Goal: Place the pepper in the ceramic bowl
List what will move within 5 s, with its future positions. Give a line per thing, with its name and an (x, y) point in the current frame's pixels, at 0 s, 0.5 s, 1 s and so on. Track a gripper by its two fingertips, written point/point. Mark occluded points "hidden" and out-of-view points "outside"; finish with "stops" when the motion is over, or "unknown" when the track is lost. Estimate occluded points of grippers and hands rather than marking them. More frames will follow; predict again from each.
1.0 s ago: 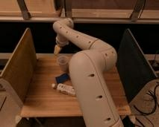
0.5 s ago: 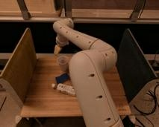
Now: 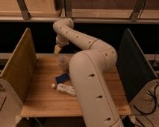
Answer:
robot's right gripper: (56, 56)/(65, 46) (56, 56)/(65, 46) (56, 56)/(65, 46) (56, 60)/(65, 49) (66, 72)/(77, 61) (78, 78)/(92, 70) (74, 82)/(88, 73) (77, 85)/(91, 77) (75, 89)/(89, 84) (74, 88)/(89, 84) (75, 85)/(89, 82)

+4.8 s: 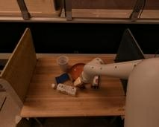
dark red pepper: (79, 85) (79, 85) (79, 85) (79, 85) (79, 85) (80, 84) (79, 84) (77, 83) (75, 78) (78, 70) (80, 66)
robot's right gripper: (75, 85)/(89, 82) (74, 85)/(88, 82) (73, 84)/(87, 81) (73, 84)/(87, 81) (73, 87)/(86, 85) (75, 86)/(85, 85) (78, 86)/(80, 86) (77, 86)/(78, 85) (74, 81)/(75, 81) (80, 71)/(81, 70) (80, 68)/(81, 67)

